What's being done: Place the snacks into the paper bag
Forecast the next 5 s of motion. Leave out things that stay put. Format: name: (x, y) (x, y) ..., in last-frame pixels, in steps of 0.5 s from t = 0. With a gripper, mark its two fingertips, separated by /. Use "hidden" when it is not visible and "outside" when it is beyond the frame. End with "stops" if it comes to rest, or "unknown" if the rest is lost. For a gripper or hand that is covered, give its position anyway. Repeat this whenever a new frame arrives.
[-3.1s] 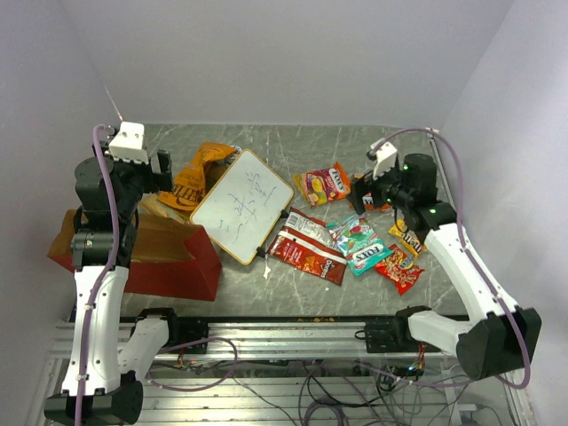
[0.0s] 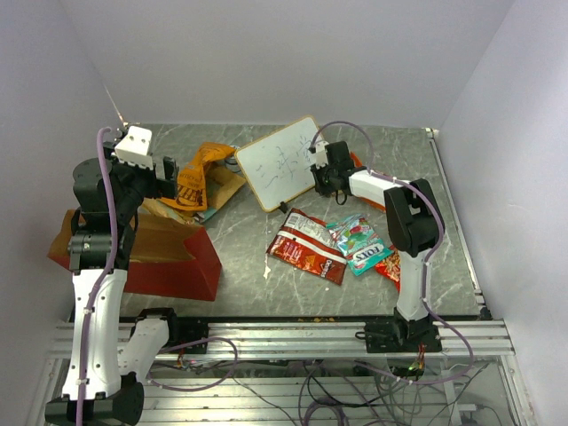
small yellow-framed whiteboard: (282, 163) (286, 149) (290, 135) stops
red paper bag: (140, 256) (140, 256) (140, 256) (140, 255) (140, 254) (141, 250) (160, 245) (175, 245) stops
robot's left gripper: (139, 157)/(177, 166) (141, 157)/(177, 166) (127, 157)/(164, 180) (138, 208)/(155, 242) (163, 211)/(167, 230) (203, 213)/(203, 213) (240, 191)/(240, 195) (164, 141)/(184, 156) (84, 145)/(124, 142) (82, 147)/(123, 144) (85, 149)/(125, 146)
robot's right gripper: (318, 189)/(321, 188) (312, 168)/(316, 168) (305, 175)/(325, 169) (303, 164)/(326, 153) (300, 179)/(321, 167) (299, 182)/(319, 168) (300, 192)/(315, 172) (244, 185)/(253, 159) (205, 217)/(213, 193) (195, 216)/(200, 201) (193, 209)/(194, 207)

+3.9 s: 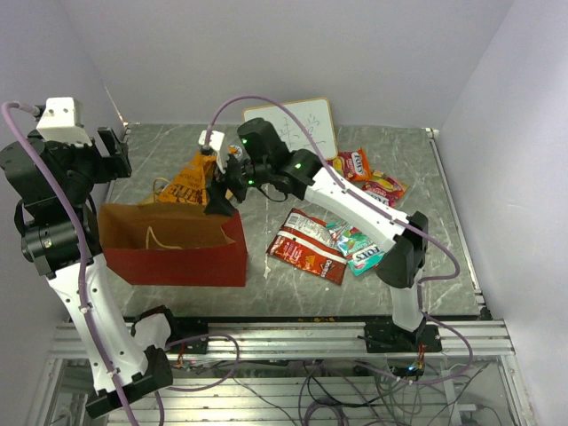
red paper bag: (175, 245) (175, 245) (175, 244) (186, 233) (233, 190) (282, 158) (311, 167) (312, 171) (311, 174) (311, 179) (311, 181)
orange Kettle chip bag: (195, 178) (195, 178) (195, 178) (195, 178) (195, 178) (195, 178) (195, 178) (195, 178) (194, 174) (194, 144) (217, 138)
robot's left gripper: (86, 144)/(126, 143) (83, 148)/(123, 144) (85, 149)/(125, 146) (81, 138)/(121, 135) (83, 135)/(122, 131) (138, 167)/(170, 170) (189, 178)/(213, 188) (194, 172)/(210, 179) (200, 171)/(200, 171) (179, 136)/(179, 136) (188, 105)/(188, 105)
robot's right gripper: (205, 211)/(213, 186) (196, 216)/(202, 200) (193, 210)/(194, 208) (210, 196)/(211, 195) (273, 140)/(274, 139) (332, 140)/(333, 139) (343, 151)/(345, 150) (343, 153)/(345, 153) stops

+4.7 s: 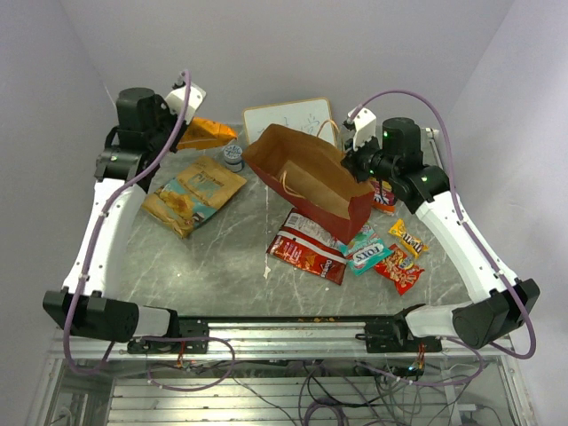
orange Kettle chip bag: (194, 135) (239, 140) (283, 146) (304, 165) (316, 179) (320, 190) (320, 196) (316, 202) (306, 204) (301, 204) (301, 203)
robot's left gripper: (177, 123)/(177, 123) (195, 102)/(195, 102) (244, 113)/(244, 113) (289, 136)/(289, 136) (301, 150)/(301, 150) (309, 159)/(309, 159) (313, 178)/(313, 178) (307, 182)/(307, 182) (309, 194)/(309, 195) (313, 188)/(314, 194) (298, 157)/(301, 168)

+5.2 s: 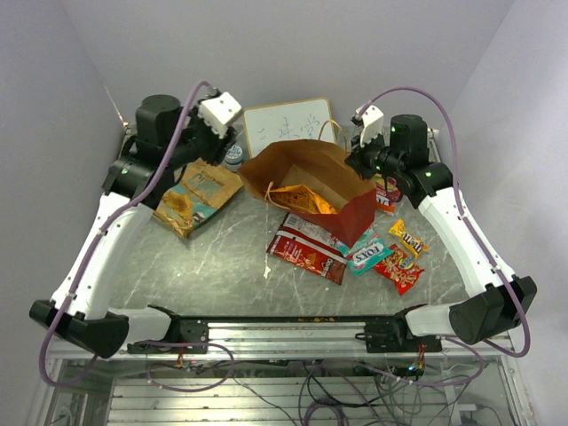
tan and teal chip bag: (193, 196) (193, 196) (193, 196) (194, 196) (194, 197) (192, 194) (185, 188) (186, 167) (202, 142) (237, 146) (268, 161)
robot's left gripper: (224, 126)/(238, 140) (183, 173)/(199, 182) (186, 196)/(208, 211) (197, 208)/(214, 222) (201, 208)/(210, 217) (202, 206)/(202, 206) (185, 183)/(185, 183) (172, 154)/(172, 154) (173, 114)/(173, 114) (209, 114)/(209, 114) (260, 133)/(260, 133)

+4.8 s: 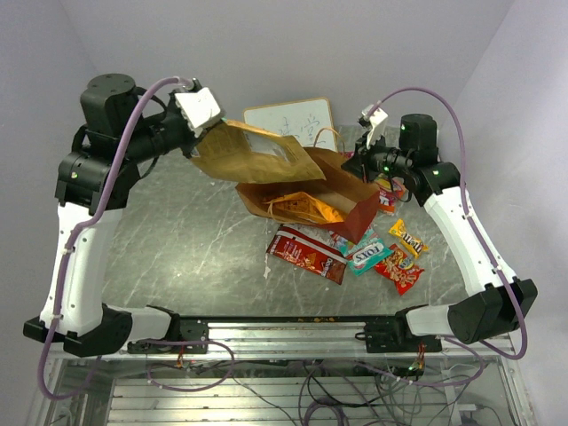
tan and teal chip bag: (254, 154) (285, 171) (309, 187) (320, 190) (324, 188) (328, 185) (326, 180) (319, 190) (316, 201) stops
robot's left gripper: (224, 118)/(224, 118) (270, 138)/(270, 138) (302, 157)/(302, 157) (315, 157)/(315, 157) (318, 165)/(318, 165) (322, 156)/(322, 156) (329, 141)/(329, 141) (313, 167)/(313, 167) (314, 180)/(314, 180) (311, 180)/(303, 195) (280, 152)/(283, 181)

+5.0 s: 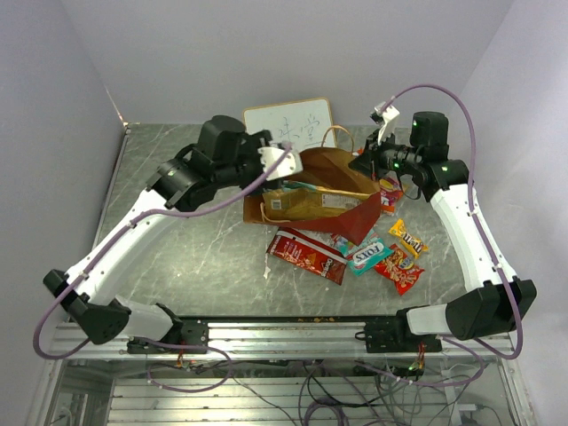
red paper bag: (313, 193) (313, 193) (314, 191) (309, 187) (302, 187) stops
tan and teal chip bag: (316, 202) (317, 199) (318, 195) (311, 187) (304, 183) (304, 179) (304, 178) (304, 178) (306, 180) (309, 179) (311, 174)
robot's left gripper: (265, 149)/(273, 177) (243, 177)/(257, 197) (256, 190)/(256, 190) (242, 178)/(242, 178) (238, 177)/(238, 177) (237, 166)/(247, 168) (243, 134)/(260, 151) (258, 145)/(270, 161) (270, 160)/(271, 161) (284, 157)/(284, 157) (290, 144)/(290, 144)
robot's right gripper: (350, 164)/(351, 163) (350, 164)/(351, 163) (350, 163)/(351, 162) (348, 152)/(349, 151) (339, 153)/(340, 152) stops

